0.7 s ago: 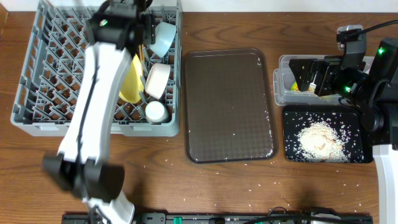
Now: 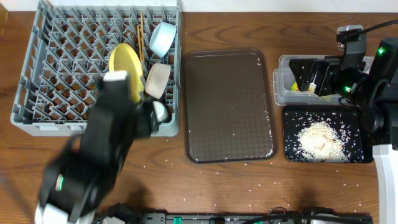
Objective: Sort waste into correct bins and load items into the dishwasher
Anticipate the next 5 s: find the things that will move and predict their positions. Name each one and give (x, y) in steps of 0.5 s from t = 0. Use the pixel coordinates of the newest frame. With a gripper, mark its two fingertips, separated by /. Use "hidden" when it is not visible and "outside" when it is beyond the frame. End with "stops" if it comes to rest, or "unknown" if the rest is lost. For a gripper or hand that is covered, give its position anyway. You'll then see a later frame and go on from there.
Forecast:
robot's left gripper: (114, 106)/(150, 104) (120, 138)/(149, 136) (120, 143)/(149, 140) (118, 143)/(147, 140) (104, 132)/(132, 124) (97, 133)/(124, 126) stops
robot's right gripper: (291, 62)/(323, 59) (291, 62)/(323, 59) (291, 62)/(323, 59) (291, 62)/(323, 59) (291, 62)/(323, 59) (291, 62)/(323, 59) (291, 62)/(323, 59) (291, 62)/(323, 59) (291, 62)/(323, 59) (294, 79)/(328, 77) (294, 111)/(332, 99)

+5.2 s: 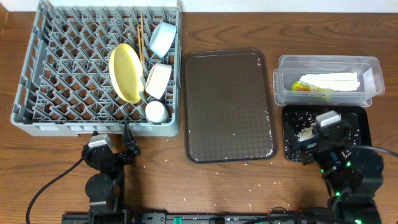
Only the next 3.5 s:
robot's right gripper: (287, 123)/(323, 111) (274, 136)/(307, 121) (274, 137)/(307, 123) (281, 132)/(316, 123) stops

